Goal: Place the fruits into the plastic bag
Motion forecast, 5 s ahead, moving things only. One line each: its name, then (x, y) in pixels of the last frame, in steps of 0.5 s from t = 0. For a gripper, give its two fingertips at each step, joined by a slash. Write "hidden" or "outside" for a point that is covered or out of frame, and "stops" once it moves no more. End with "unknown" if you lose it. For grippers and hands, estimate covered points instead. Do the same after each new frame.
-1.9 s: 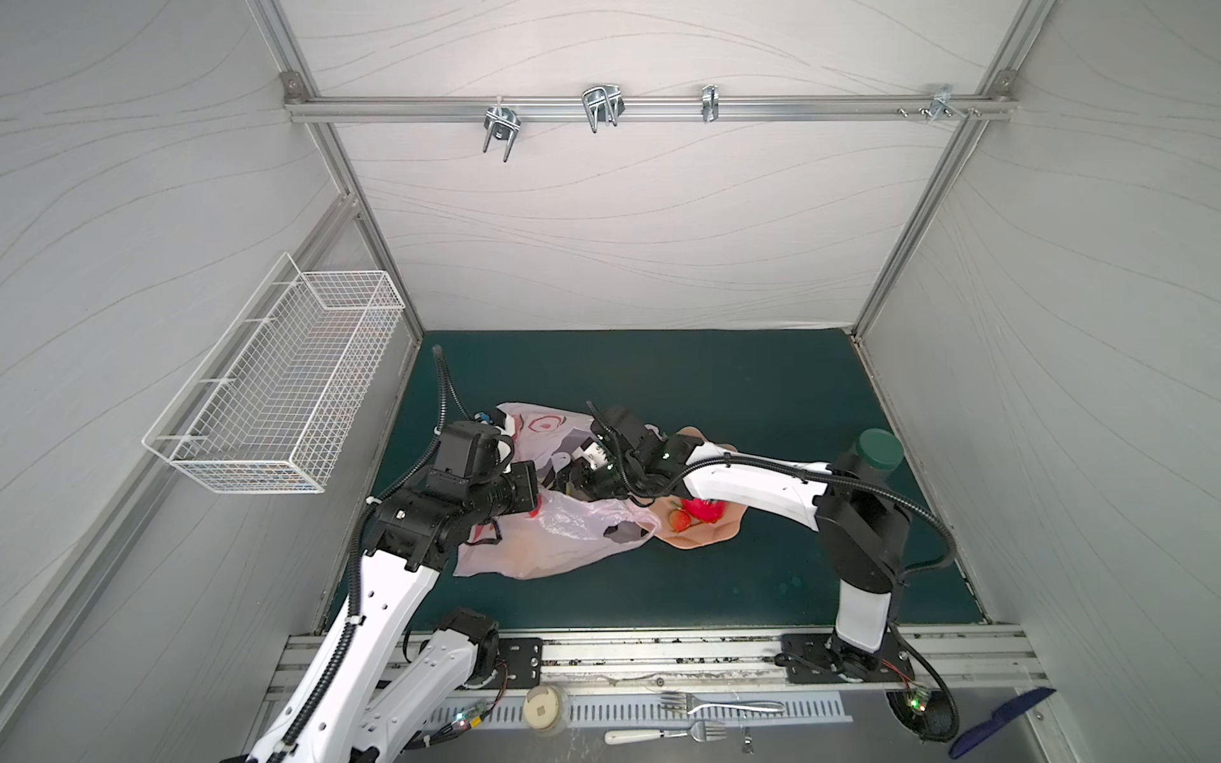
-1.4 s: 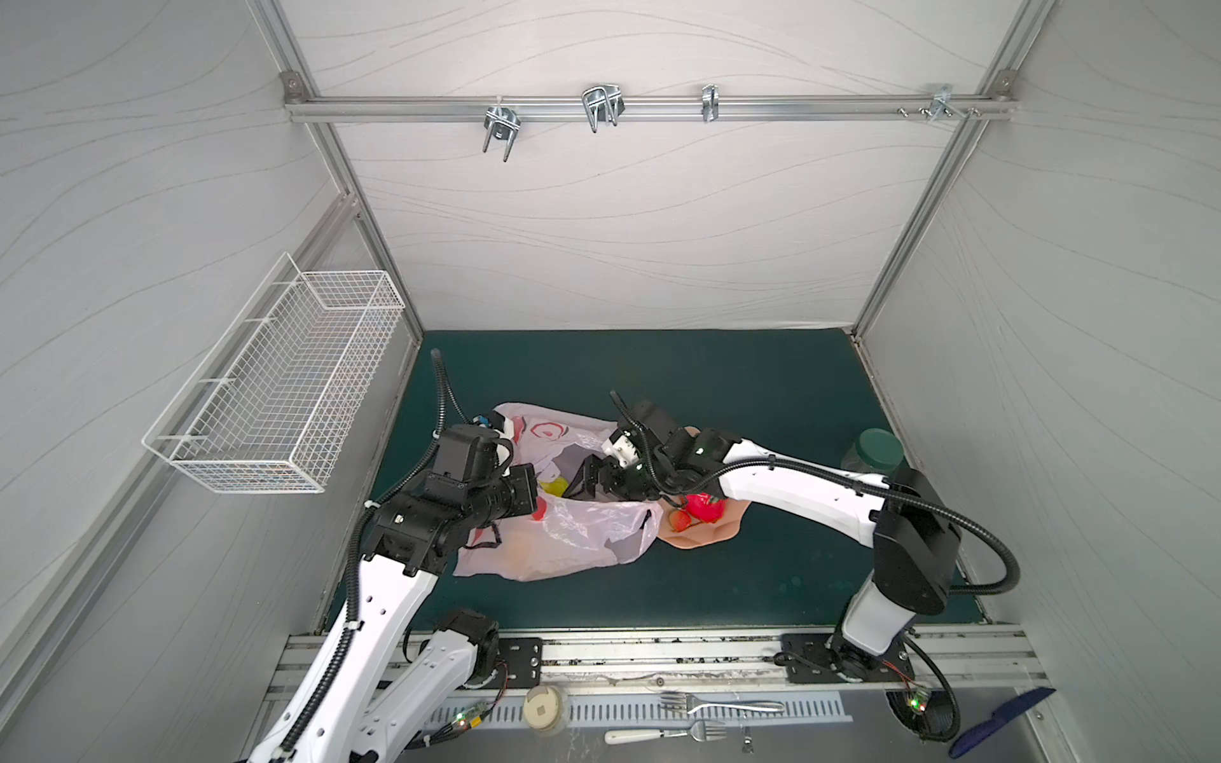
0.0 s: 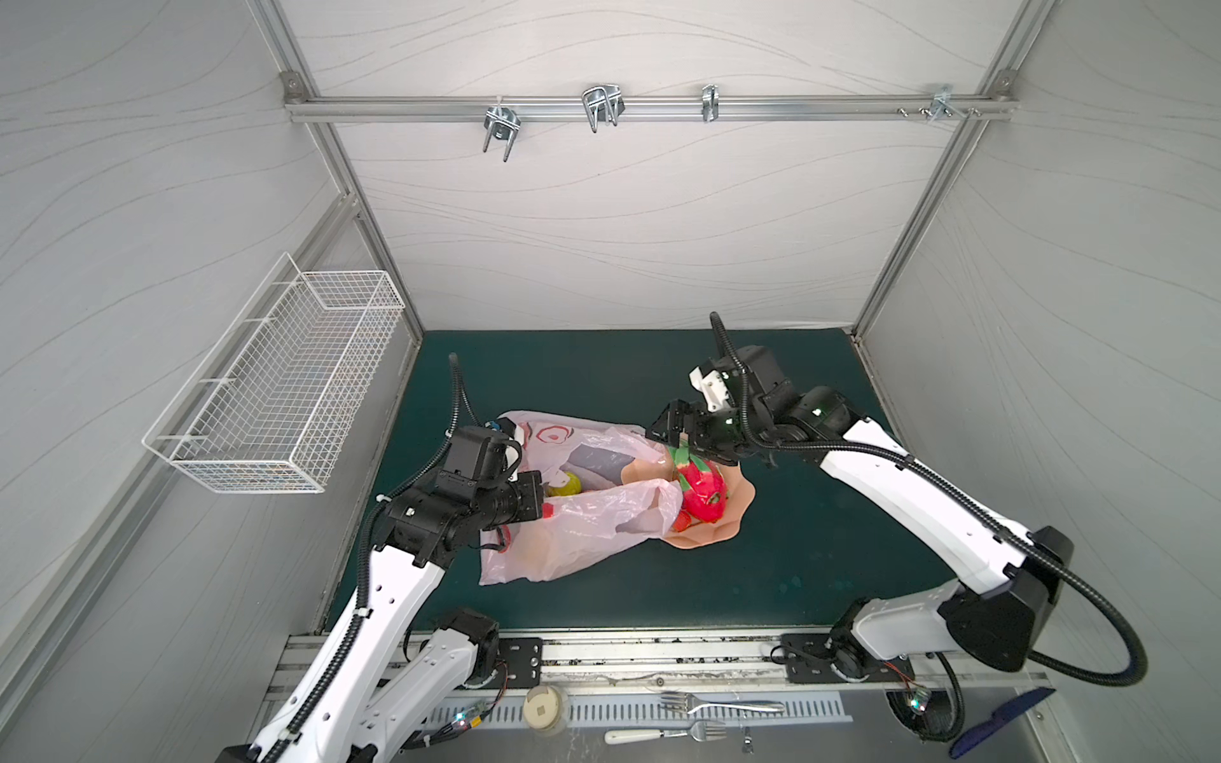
red dragon fruit: (700, 490) (700, 490) (700, 490) (700, 490) (690, 478) (688, 473) stops
right gripper: (651, 433)/(685, 454) (696, 437)/(714, 454) (687, 469)/(708, 490) (679, 477)/(700, 496) (674, 477)/(694, 495) (676, 477)/(697, 496) (688, 467)/(705, 488) (687, 460)/(703, 483) (674, 460)/(691, 485) stops

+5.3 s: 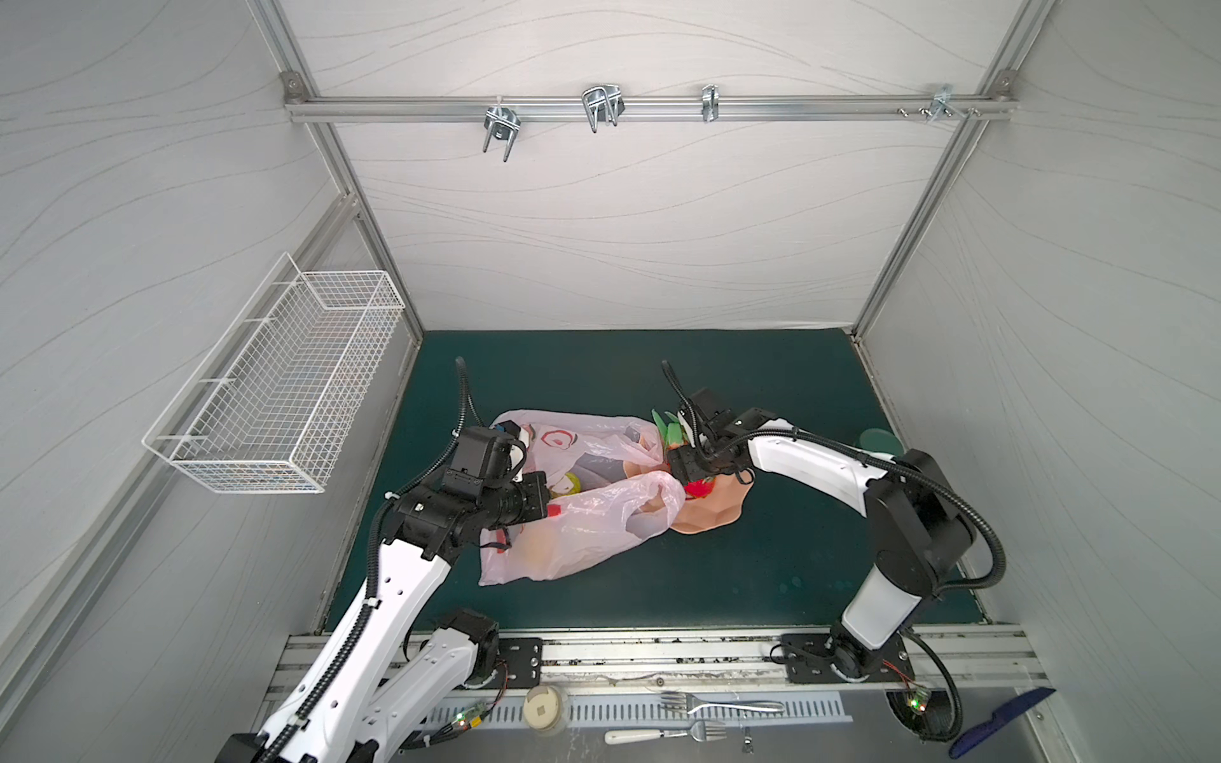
red dragon fruit: (689, 465) (700, 467) (700, 470) (696, 473) (694, 475) (694, 475) (700, 475) (708, 446) (673, 464) (658, 492) (651, 515)
right gripper: (668, 460)/(687, 485) (677, 458)/(693, 483) (679, 460)/(694, 485) (674, 460)/(688, 485) (665, 452)/(679, 479) (663, 455)/(681, 480) (671, 456)/(686, 481) (684, 430)/(701, 450) (651, 452)/(675, 469) (637, 480)/(670, 496) (628, 501)/(665, 512)

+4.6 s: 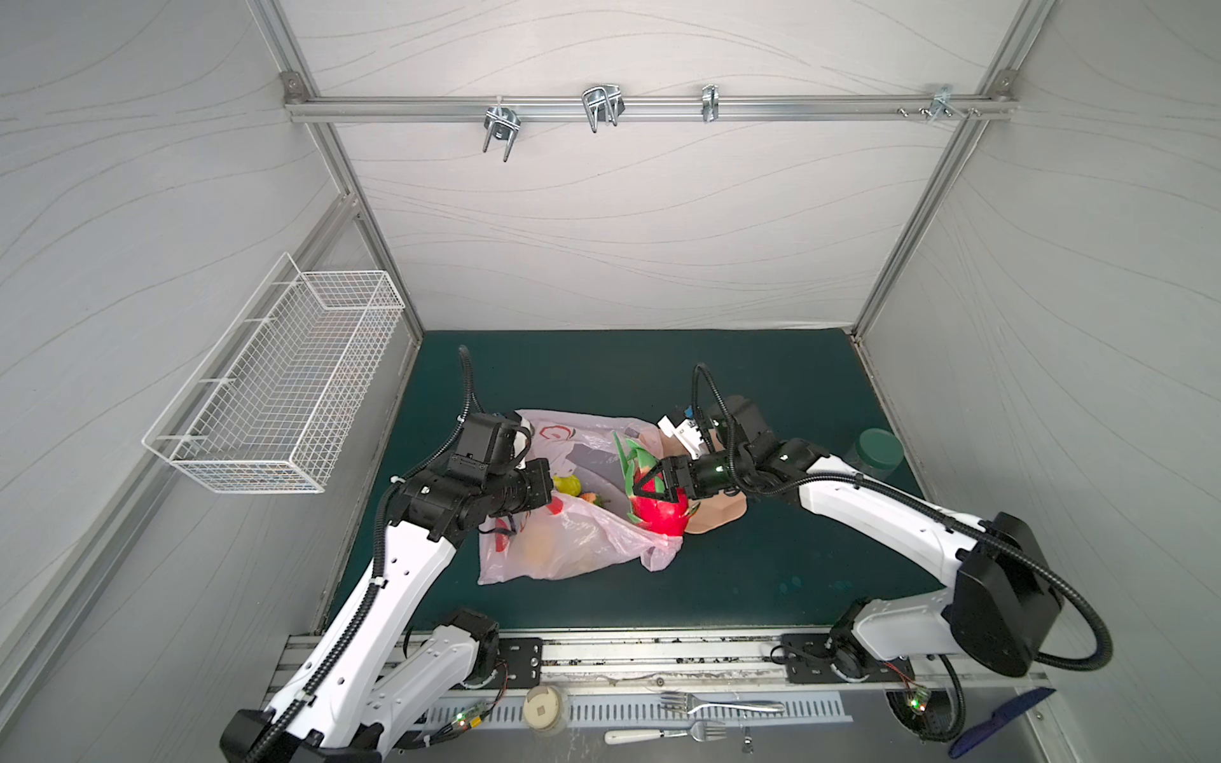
red dragon fruit: (656, 498) (649, 519) (639, 523) (626, 517) (608, 500) (592, 485) (568, 494) (546, 511) (535, 527) (527, 525) (533, 499)
right gripper: (635, 486)/(670, 502) (626, 504)/(664, 514) (615, 509)/(652, 517) (602, 503)/(638, 512) (586, 484)/(622, 496) (573, 467)/(608, 484) (560, 473)/(591, 490) (549, 478)/(573, 494) (545, 472)/(563, 491) (540, 467)/(553, 483) (537, 462)/(551, 481)

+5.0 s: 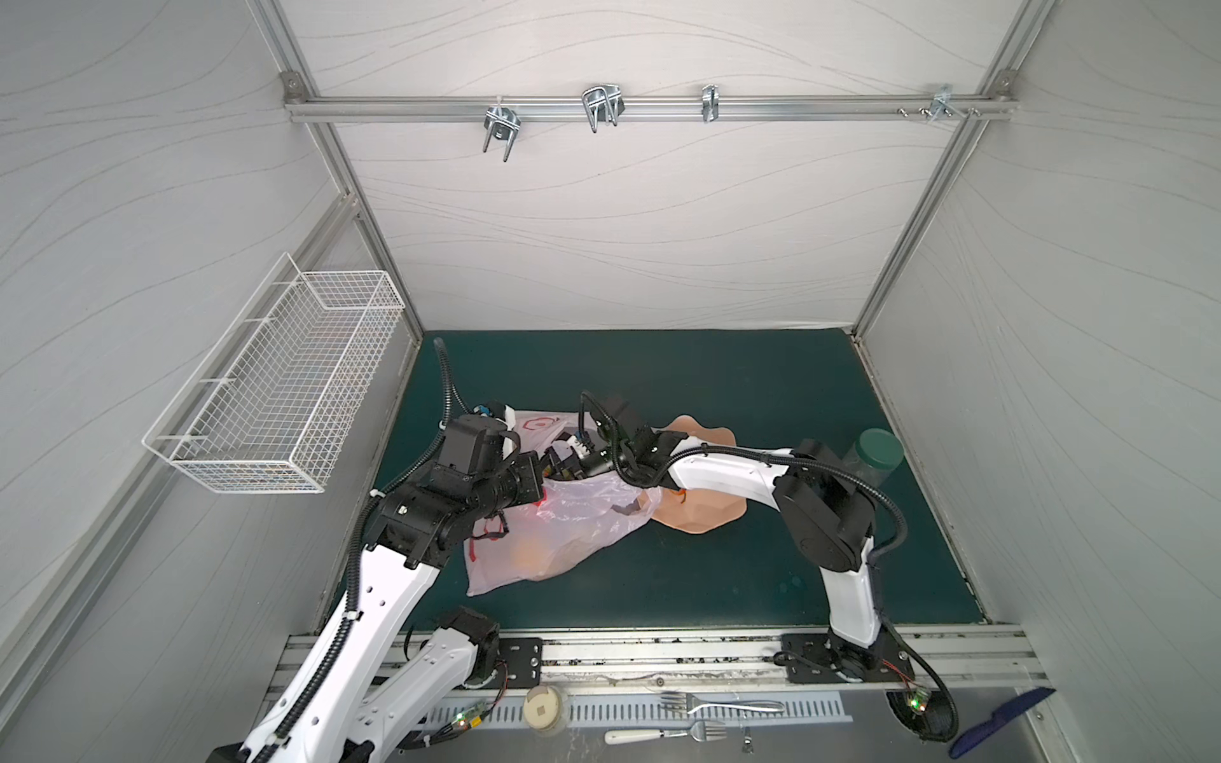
red dragon fruit: (532, 500) (546, 483) (555, 479) (563, 483) stops
right gripper: (536, 462)/(549, 481) (544, 471)/(568, 483) (565, 469)/(593, 481) (606, 456)/(641, 480) (642, 425)/(680, 447) (675, 463)/(701, 475) (674, 477)/(685, 496) (670, 475)/(685, 494) (674, 479)/(687, 492) (675, 479)/(688, 488) (672, 464)/(684, 474)

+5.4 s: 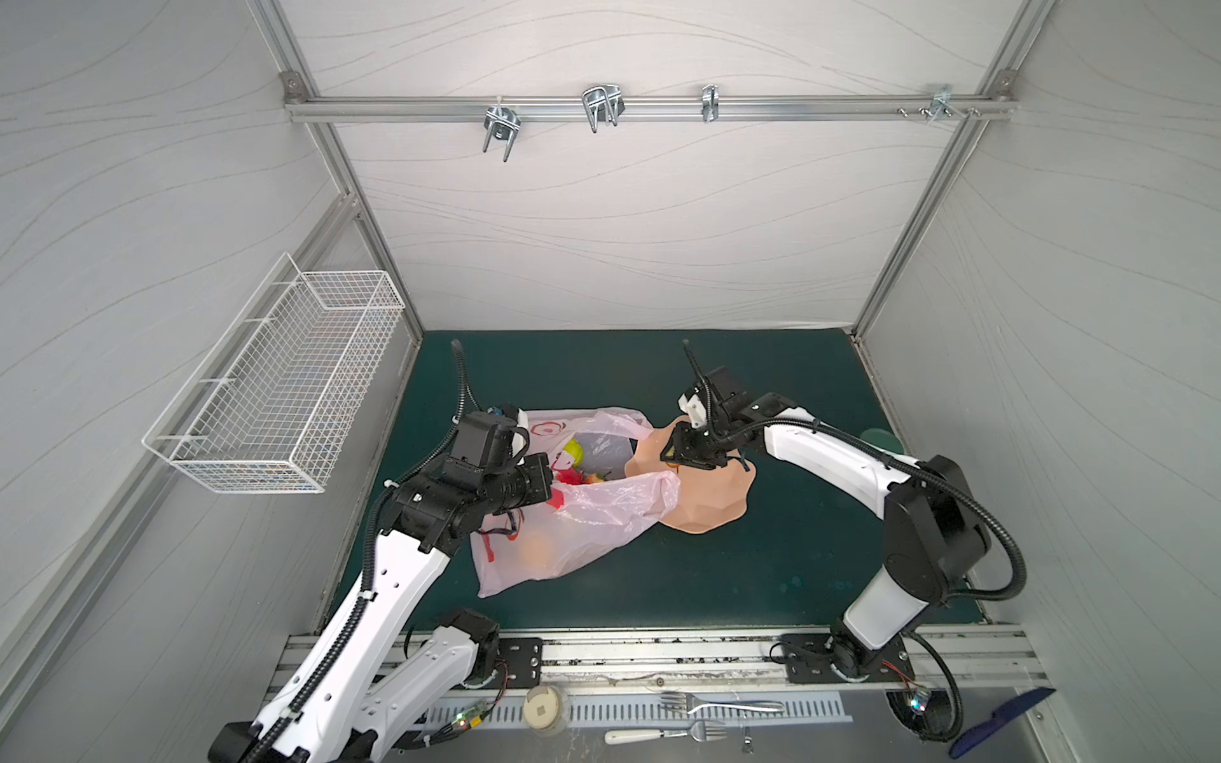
pink plastic bag: (567, 496) (568, 496) (567, 496) (563, 495) (564, 494) (566, 496) (567, 496) (567, 496) (565, 497) (564, 491) (567, 454)
red dragon fruit: (565, 483) (565, 483) (564, 483) (563, 482) (563, 481) (566, 482) (567, 483) (567, 483) (567, 484) (568, 480) (575, 455)
small orange-red fruit: (672, 462) (647, 467) (620, 475) hidden (588, 481) (592, 484) (593, 485) (592, 485) hidden hidden hidden
round yellow-orange fruit: (536, 553) (536, 553) (536, 553) (536, 553) (536, 553) (536, 553) (536, 553) (536, 553) (536, 553) (536, 547) (537, 516)
left gripper: (553, 483)/(553, 488) (553, 481)/(553, 487) (553, 481)/(553, 486) (552, 481)/(552, 487) (550, 482)/(550, 488) (560, 466)/(552, 490) (604, 433)/(585, 469) (652, 470)/(618, 497) (661, 494)/(632, 511) (652, 495)/(634, 505) (610, 436)/(598, 445)
right gripper: (662, 456)/(675, 465) (637, 458)/(650, 472) (598, 470)/(611, 483) (568, 477)/(584, 490) (575, 469)/(600, 482) (617, 447)/(644, 459) (641, 452)/(671, 469) (634, 428)/(656, 449) (631, 418)/(646, 433) (631, 406)/(642, 416) (641, 368)/(649, 378)

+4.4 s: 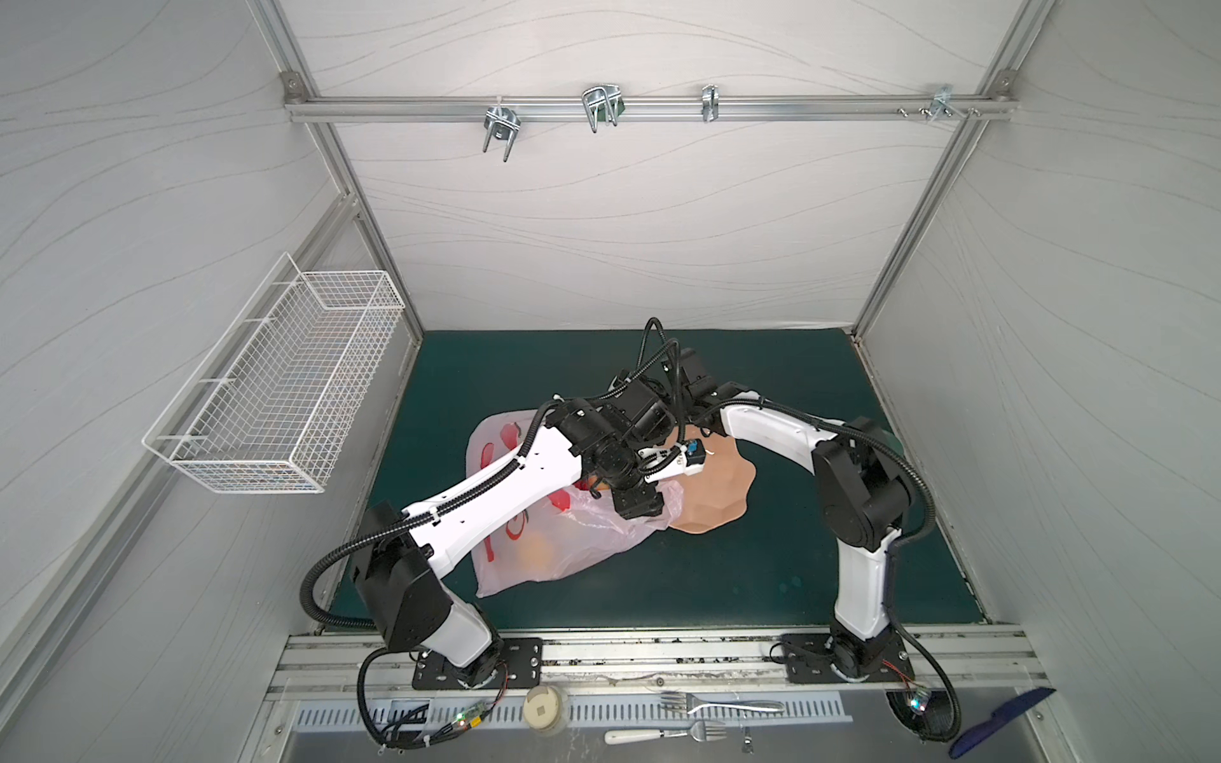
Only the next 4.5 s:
pink plastic bag: (563, 498) (567, 462) (570, 425) (574, 389) (620, 378) (647, 371) (645, 373) (646, 377) stops
red dragon fruit: (567, 485) (574, 460) (581, 435) (588, 410) (629, 408) (654, 404) (654, 404) (657, 401) (662, 394) (664, 391)
yellow-green fruit: hidden hidden hidden (618, 404) (657, 403) (681, 401) (681, 404) (686, 406) stops
round yellow-orange fruit: (536, 553) (537, 522) (537, 491) (538, 460) (576, 443) (596, 429) stops
left gripper: (660, 507)/(641, 517) (618, 448)/(605, 457) (576, 388)/(568, 397) (534, 328)/(532, 338) (557, 315)/(553, 326) (572, 303)/(566, 315) (575, 303)/(565, 324) (576, 306)/(562, 346) (544, 320)/(539, 369) (509, 395)/(511, 431)
right gripper: (630, 414)/(641, 423) (639, 376)/(648, 385) (649, 338)/(655, 347) (658, 299)/(662, 309) (706, 290)/(707, 301) (738, 291)/(738, 302) (736, 291)/(737, 310) (733, 296)/(743, 320) (787, 328)/(794, 350) (799, 398)/(805, 419)

